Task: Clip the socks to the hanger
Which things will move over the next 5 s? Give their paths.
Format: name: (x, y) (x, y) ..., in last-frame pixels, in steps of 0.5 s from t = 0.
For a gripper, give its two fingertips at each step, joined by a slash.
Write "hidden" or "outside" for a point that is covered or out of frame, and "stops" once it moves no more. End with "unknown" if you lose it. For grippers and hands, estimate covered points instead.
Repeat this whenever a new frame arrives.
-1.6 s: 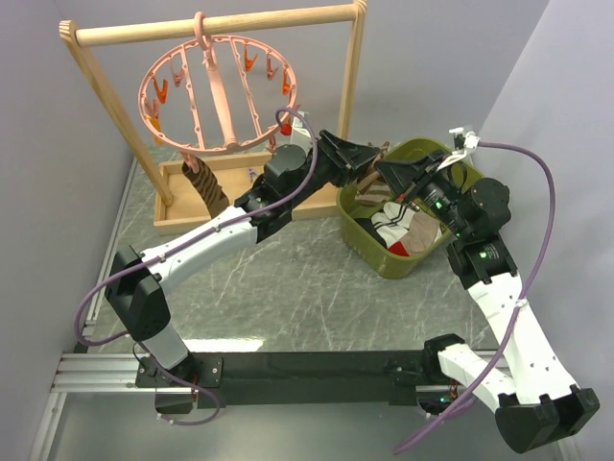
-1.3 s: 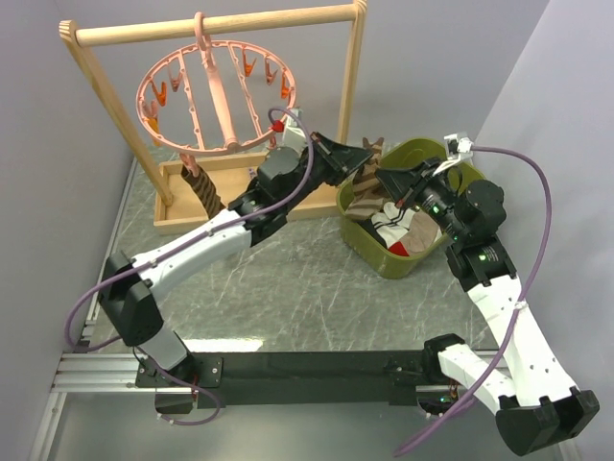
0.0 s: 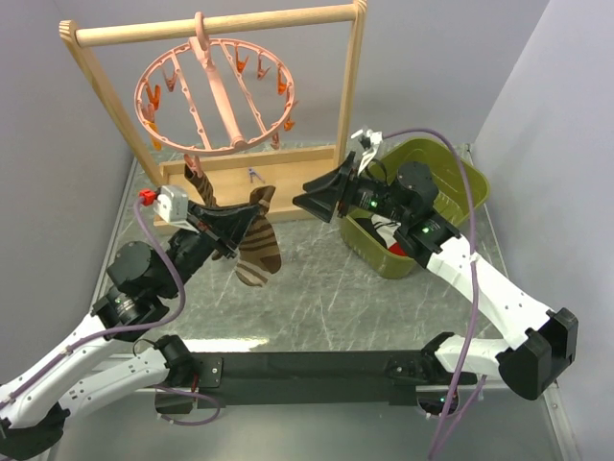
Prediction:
brown striped sock: (258, 240) (261, 241) (264, 243) (272, 237) (293, 227) (312, 221) (319, 222) (313, 224) stops
brown striped sock: (209, 205) (212, 203) (215, 201) (218, 199) (219, 199) (219, 201) (220, 203) (219, 202) (219, 203) (215, 199) (222, 198)
robot's left gripper: (258, 203)/(258, 203) (262, 208)/(262, 208) (265, 207)/(265, 207) (267, 206)/(269, 207) (202, 190)/(227, 181) (144, 188)/(166, 169) (146, 177)/(169, 169) (134, 160)/(156, 154) (147, 152)/(164, 150) (152, 138)/(167, 141) (159, 131)/(168, 133)
robot's right gripper: (293, 198)/(302, 186) (275, 195)/(283, 186) (266, 193)/(274, 186) (273, 194)/(273, 194) (297, 188)/(297, 188) (315, 187)/(315, 187) (320, 199)/(320, 199) (308, 198)/(308, 198) (307, 195)/(307, 195) stops

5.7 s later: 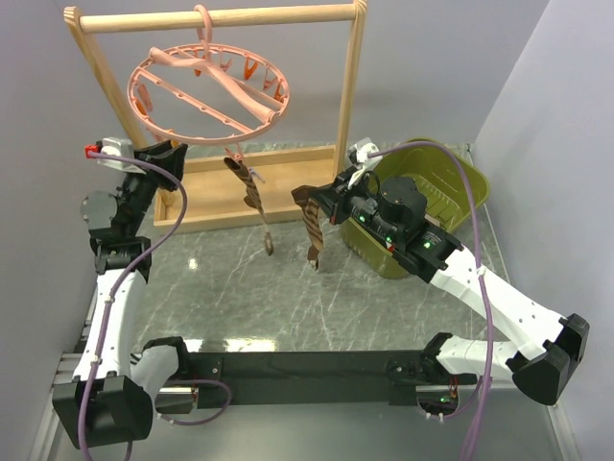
brown striped sock: (311, 222) (312, 221) (313, 219) (317, 219) (318, 210) (353, 197) (357, 231) (353, 234) (353, 229) (359, 207) (358, 213)
brown striped sock: (251, 197) (242, 197) (224, 198) (230, 193) (197, 196) (221, 190) (217, 196) (231, 191) (215, 197) (226, 192) (217, 196)
robot's left gripper: (173, 140)/(184, 143) (188, 160)/(201, 163) (163, 171)/(179, 168) (145, 140)/(162, 139) (152, 132)/(167, 133) (168, 129)/(185, 134) (184, 131)/(201, 136) (182, 133)/(200, 137) (178, 137)/(196, 139) stops
robot's right gripper: (310, 190)/(310, 190) (308, 188)/(308, 188) (311, 188)/(311, 188) (316, 186)/(316, 186) (321, 174)/(321, 174) (365, 156)/(365, 156) (378, 195)/(378, 195) (375, 199)/(375, 199) (368, 188)/(368, 188) (390, 177)/(390, 177) (390, 193)/(390, 193)

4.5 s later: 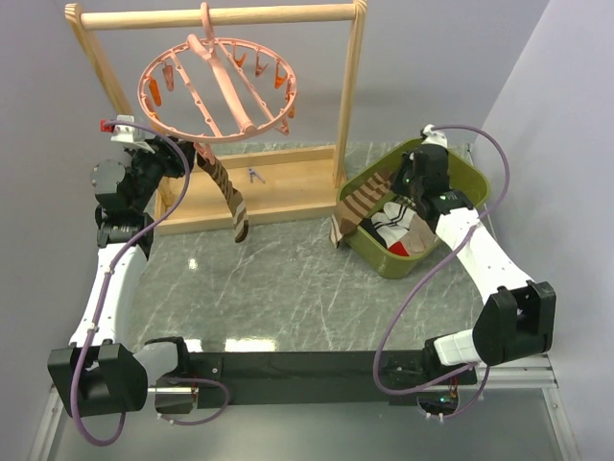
brown striped sock: (359, 206) (358, 213) (352, 219) (348, 223) stops
brown striped sock: (226, 192) (217, 196) (227, 194) (241, 196) (244, 196) (244, 195) (252, 193) (258, 189) (250, 189) (260, 187) (252, 185)
robot's left gripper: (177, 136)/(195, 138) (177, 137)/(196, 139) (176, 140)/(196, 141) (190, 143)/(208, 148) (208, 149)/(225, 154) (184, 158)/(203, 153) (158, 156)/(175, 151) (178, 147)/(194, 149) (186, 149)/(203, 152) (189, 140)/(204, 146) (199, 139)/(203, 141)
robot's right gripper: (392, 177)/(392, 177) (390, 193)/(390, 193) (378, 194)/(397, 200) (341, 159)/(362, 155) (257, 151)/(275, 140) (240, 125)/(260, 122) (257, 107)/(271, 105) (259, 104)/(272, 102) stops

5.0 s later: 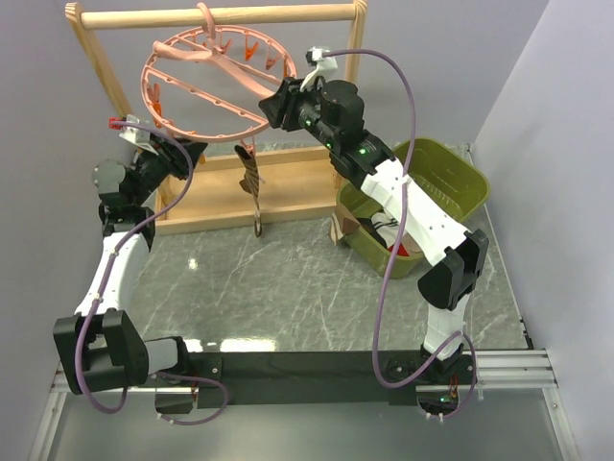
brown striped sock: (251, 185) (261, 186) (264, 183) (271, 186) stops
pink round clip hanger: (220, 82) (223, 84) (227, 80) (229, 73) (226, 74) (224, 75) stops
robot's left gripper: (200, 139)/(205, 141) (201, 142)/(206, 144) (208, 141)/(213, 143) (217, 140)/(222, 141) stops
robot's right gripper: (260, 102)/(274, 100) (277, 104)/(298, 100) (375, 135)/(399, 138) (366, 183)/(381, 202) (360, 208)/(373, 230) (353, 216)/(364, 234) (355, 213)/(355, 213) (368, 191)/(368, 191) (353, 211)/(365, 229) (344, 205)/(350, 217) (346, 199)/(346, 199)

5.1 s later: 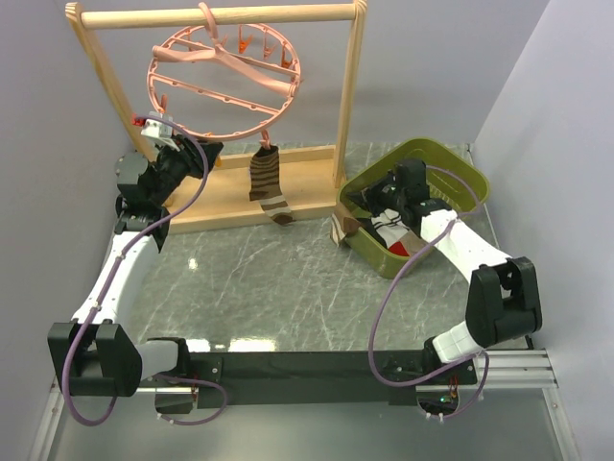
brown striped sock: (346, 224) (346, 224) (346, 224) (345, 223) (347, 218) (353, 211) (356, 211) (360, 220) (366, 223) (380, 222) (392, 220)
robot's right gripper: (348, 194)/(348, 194) (348, 192)/(362, 207) (343, 201)/(359, 209) (340, 210)/(355, 221) (345, 207)/(345, 207) (363, 195)/(363, 195) (366, 193)/(366, 193) (379, 205)/(379, 205) (396, 208)/(396, 208) (401, 204)/(401, 204) (393, 202)/(416, 206)

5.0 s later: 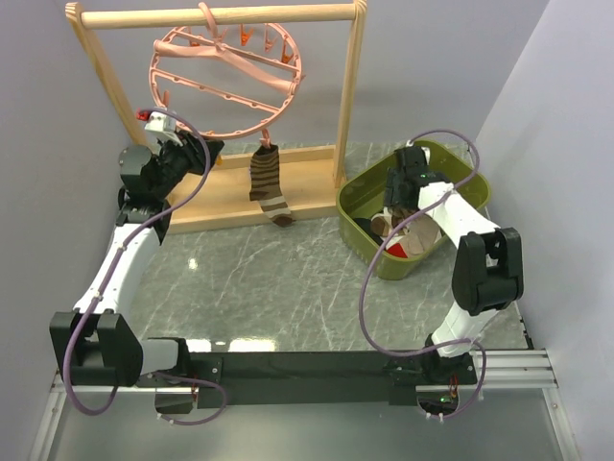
brown striped sock: (392, 220) (395, 216) (397, 213) (397, 213) (396, 211) (392, 209) (386, 208) (382, 210) stops
robot's right gripper: (393, 204)/(416, 207) (406, 194)/(421, 206) (421, 196)/(433, 208) (419, 200)/(430, 211) (420, 205)/(425, 209) (419, 203)/(419, 203) (417, 179)/(417, 179) (388, 185)/(388, 185) (386, 181)/(397, 188) (383, 183)/(396, 191) (383, 188)/(391, 194)

